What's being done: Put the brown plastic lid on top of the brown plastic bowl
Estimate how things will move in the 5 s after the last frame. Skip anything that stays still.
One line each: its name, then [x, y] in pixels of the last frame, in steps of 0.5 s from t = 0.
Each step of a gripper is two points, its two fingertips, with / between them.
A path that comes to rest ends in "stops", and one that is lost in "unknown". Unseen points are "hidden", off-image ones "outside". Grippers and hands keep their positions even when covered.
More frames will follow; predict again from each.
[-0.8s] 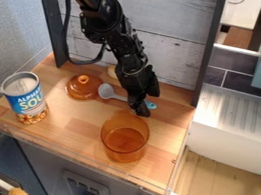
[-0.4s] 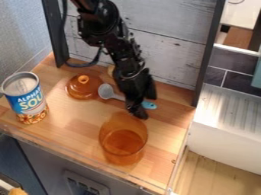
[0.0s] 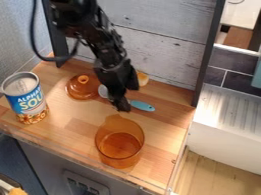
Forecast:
brown plastic lid: [84, 87] [84, 87] [84, 86] [82, 83] [82, 81] [84, 72] [91, 77] [106, 104] [120, 131] stops
black robot gripper: [118, 110]/[128, 111] [99, 95]/[106, 91] [86, 85]/[91, 79] [82, 83]/[86, 77] [80, 81]/[84, 75] [80, 71]/[85, 67] [86, 76]/[92, 71] [102, 103]/[108, 94] [117, 131]/[124, 116] [119, 133]/[123, 118] [120, 135]/[122, 120]

